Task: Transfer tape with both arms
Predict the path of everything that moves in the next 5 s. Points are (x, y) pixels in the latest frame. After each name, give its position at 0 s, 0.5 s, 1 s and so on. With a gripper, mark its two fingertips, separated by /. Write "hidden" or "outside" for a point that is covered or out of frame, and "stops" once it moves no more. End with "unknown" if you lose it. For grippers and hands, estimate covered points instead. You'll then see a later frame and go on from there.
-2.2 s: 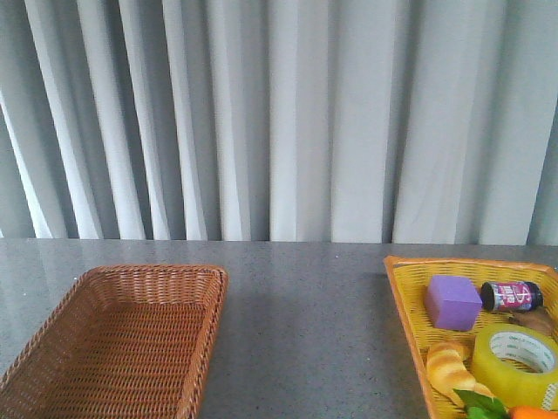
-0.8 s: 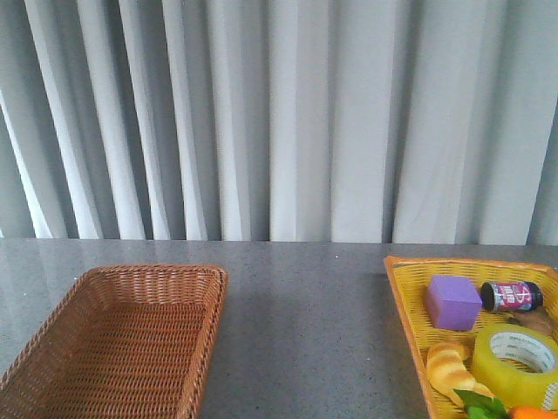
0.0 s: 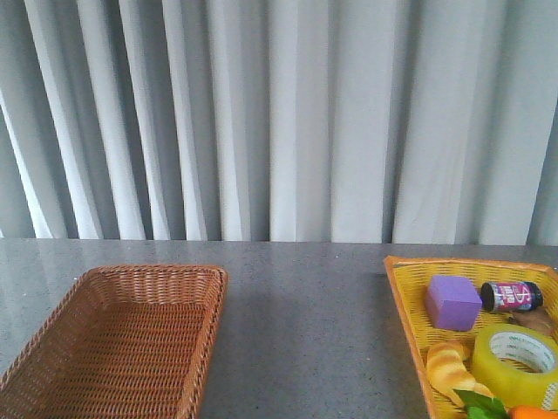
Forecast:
yellow tape roll: (518, 366) (518, 366) (518, 366) (518, 366) (518, 366) (518, 366) (518, 366) (513, 363) (434, 348) (331, 329) (317, 365)
robot's left gripper: outside outside (24, 248)/(24, 248) (9, 247)/(39, 248) (13, 289)/(69, 291) (16, 286)/(67, 287) (16, 288)/(66, 289) stops
robot's right gripper: outside outside outside (556, 336)/outside (556, 301)/outside (525, 351)/outside (552, 373)/outside (541, 368)/(556, 370) (525, 254)/(540, 253) (349, 304)/(361, 299) (333, 341)/(344, 336)

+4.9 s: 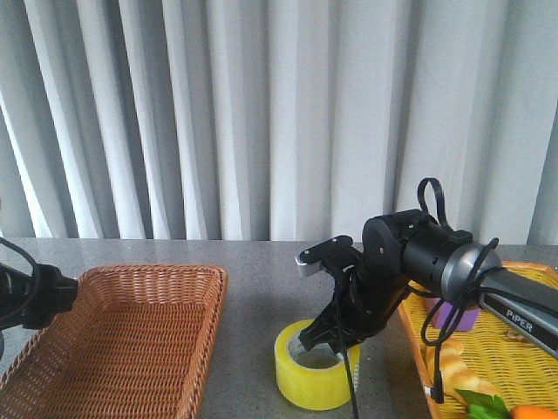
yellow tape roll: (317, 364) (314, 370) (314, 370) (314, 370) (314, 370) (314, 371) (313, 374) (308, 362) (281, 277) (167, 232) (124, 301)
robot's left gripper: (16, 291)/(65, 292) (15, 295)/(65, 296) (15, 295)/(65, 296) (66, 263)/(112, 269) (223, 255)/(261, 266) (268, 333)/(303, 348) (273, 351)/(301, 365) (287, 350)/(299, 356) (269, 238)/(282, 244) (132, 212)/(147, 215) (92, 290)/(107, 293)
robot's right gripper: (334, 344)/(345, 338) (325, 349)/(353, 335) (382, 210)/(424, 195) (520, 205)/(521, 205) (519, 264)/(519, 264) stops

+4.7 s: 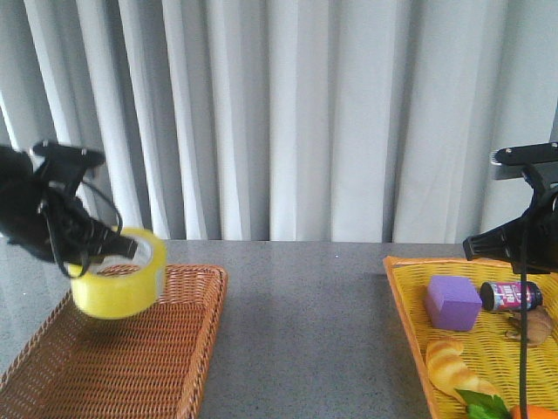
yellow tape roll: (118, 273) (128, 323) (131, 336) (133, 347) stops
robot's left gripper: (90, 250)/(105, 253) (99, 309)/(113, 310) (102, 338)/(123, 341) (105, 315)/(144, 316) (77, 191)/(90, 191) (51, 154)/(51, 154) (51, 154)/(51, 154) outside outside outside outside

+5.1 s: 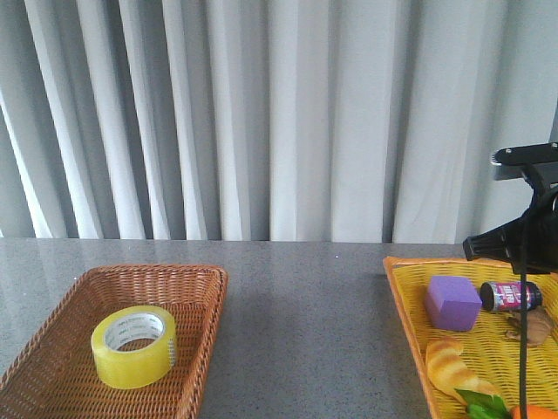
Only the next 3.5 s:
robot's right gripper: (519, 265)/(519, 265) (519, 265)/(519, 265) (518, 263)/(518, 263) outside outside outside outside outside

